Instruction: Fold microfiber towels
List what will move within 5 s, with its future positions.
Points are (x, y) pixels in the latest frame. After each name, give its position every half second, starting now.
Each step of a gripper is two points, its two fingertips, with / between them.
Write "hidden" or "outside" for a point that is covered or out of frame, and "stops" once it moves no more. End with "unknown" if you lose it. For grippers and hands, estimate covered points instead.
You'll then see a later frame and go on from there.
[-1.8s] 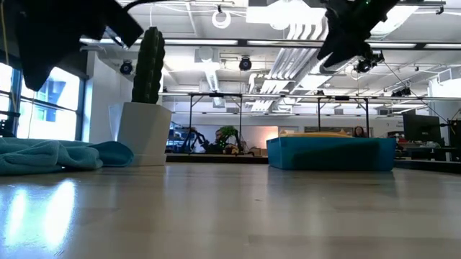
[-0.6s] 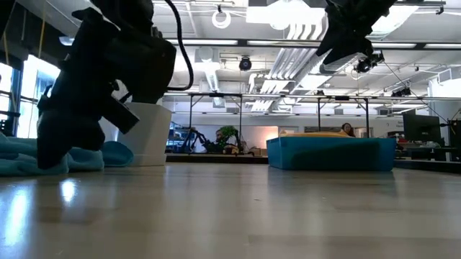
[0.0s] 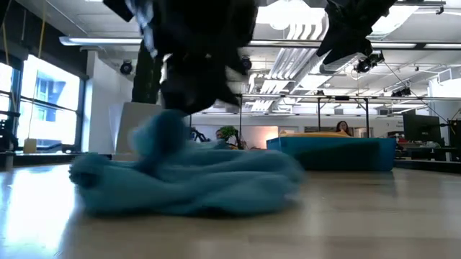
blue microfiber towel: (189, 176) (220, 177) (220, 177) (220, 177) (220, 177) (220, 177) (254, 158) (265, 156) (277, 153) (284, 151) (282, 151)
robot's left gripper: (234, 106)/(240, 84) (169, 103)/(172, 88) (129, 112)/(133, 100) (82, 105)/(87, 89) (80, 104)/(86, 87) (94, 105)/(100, 90) (203, 90)/(211, 84) (272, 91)/(278, 87) (269, 148)/(274, 149) (249, 161)/(252, 164) (246, 169)/(248, 171)
robot's right gripper: (317, 57)/(323, 64) (311, 58)/(312, 69) (259, 107)/(261, 111) (231, 151)/(232, 152) (230, 159)/(229, 161) (233, 158)/(233, 158) (289, 98)/(289, 98) (334, 99)/(334, 99) (340, 99)/(340, 99) stops

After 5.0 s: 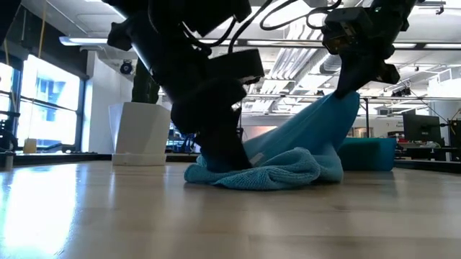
blue microfiber towel: (282, 151) (266, 143) (261, 143) (270, 147) (277, 148) (275, 144) (270, 138) (269, 103) (259, 71) (257, 64) (258, 64)
robot's left gripper: (246, 169)/(248, 171) (246, 116)/(246, 116) (232, 99)/(232, 99) (229, 138)/(229, 138) (217, 157)/(219, 159) (206, 162)/(206, 162) (198, 120)/(198, 120) (202, 18)/(202, 18) outside outside outside
robot's right gripper: (339, 99)/(339, 99) (341, 99)/(341, 99) (343, 99)/(343, 99) (342, 98)/(342, 98) (342, 98)/(342, 98) (342, 98)/(342, 98) (345, 99)/(345, 99) (342, 49)/(342, 49) (336, 3)/(336, 3) outside outside

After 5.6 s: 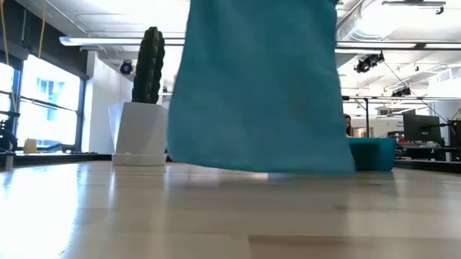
blue microfiber towel: (259, 63) (268, 67) (293, 90) (303, 88) (303, 89) (288, 74) (294, 73) (303, 81) (313, 85) (322, 88) (330, 96)
robot's right gripper: outside outside (453, 41)/(453, 41) outside (441, 8)/(441, 8) outside outside outside outside (413, 38)/(413, 38) outside

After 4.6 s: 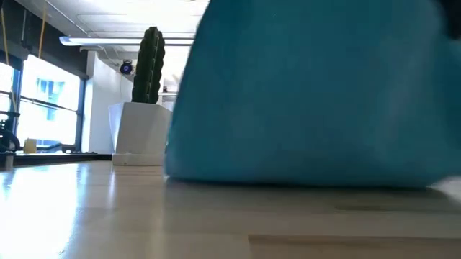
blue microfiber towel: (324, 89) (331, 98) (298, 142) (272, 157) (271, 163) (275, 170) (279, 177) (279, 178) (279, 178) (285, 178) (312, 180)
robot's left gripper: outside outside (178, 86)/(178, 86) (183, 114)/(183, 114) (183, 119)/(183, 119) (181, 119)/(181, 119) (166, 118)/(170, 121) (147, 118)/(146, 121) (122, 65)/(120, 62) (88, 2)/outside outside
robot's right gripper: (450, 39)/(450, 39) outside (354, 91)/(354, 91) (323, 128)/(323, 128) (314, 143)/(314, 143) (312, 148)/(312, 148) (323, 150)/(317, 148) (335, 141)/(328, 143) (370, 134)/(363, 137) (418, 146)/(402, 147) (417, 188)/(398, 183)

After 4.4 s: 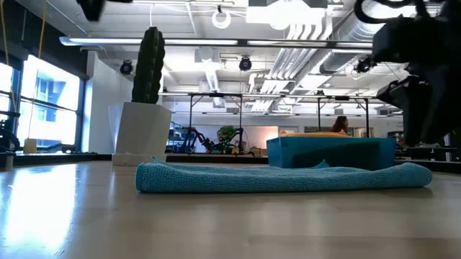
blue microfiber towel: (279, 178) (307, 180) (335, 182) (358, 184) (364, 184) (364, 184) (364, 184) (363, 181) (358, 165) (354, 149) (335, 171)
robot's left gripper: (93, 20)/(85, 7) outside outside outside outside outside outside outside outside outside outside
robot's right gripper: (422, 142)/(408, 145) (418, 181)/(399, 177) (427, 198)/(414, 194) outside outside/(445, 129) (362, 95)/(341, 103) (394, 122)/(356, 131) (375, 196)/(341, 191) (356, 206)/(342, 202) (327, 143)/(327, 143) (286, 113)/(286, 114)

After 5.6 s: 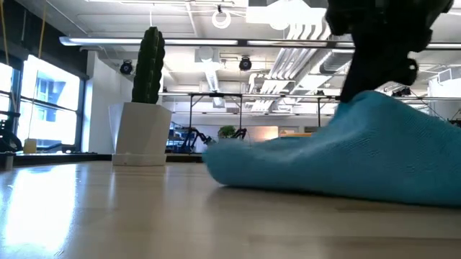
blue microfiber towel: (362, 160) (393, 160) (403, 163) (425, 172) (436, 176) (439, 177) (440, 177) (441, 177) (441, 177) (432, 177) (382, 165)
robot's right gripper: (341, 102)/(341, 102) (384, 106)/(384, 106) (415, 114)/(415, 114) outside outside outside outside outside outside outside outside

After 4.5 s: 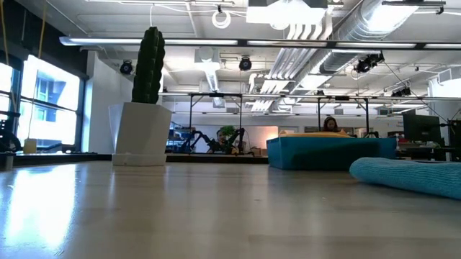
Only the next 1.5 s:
blue microfiber towel: (432, 177) (382, 165) (331, 153) (281, 141)
robot's right gripper: outside outside (334, 89)/(334, 89) (267, 103)/(267, 103)

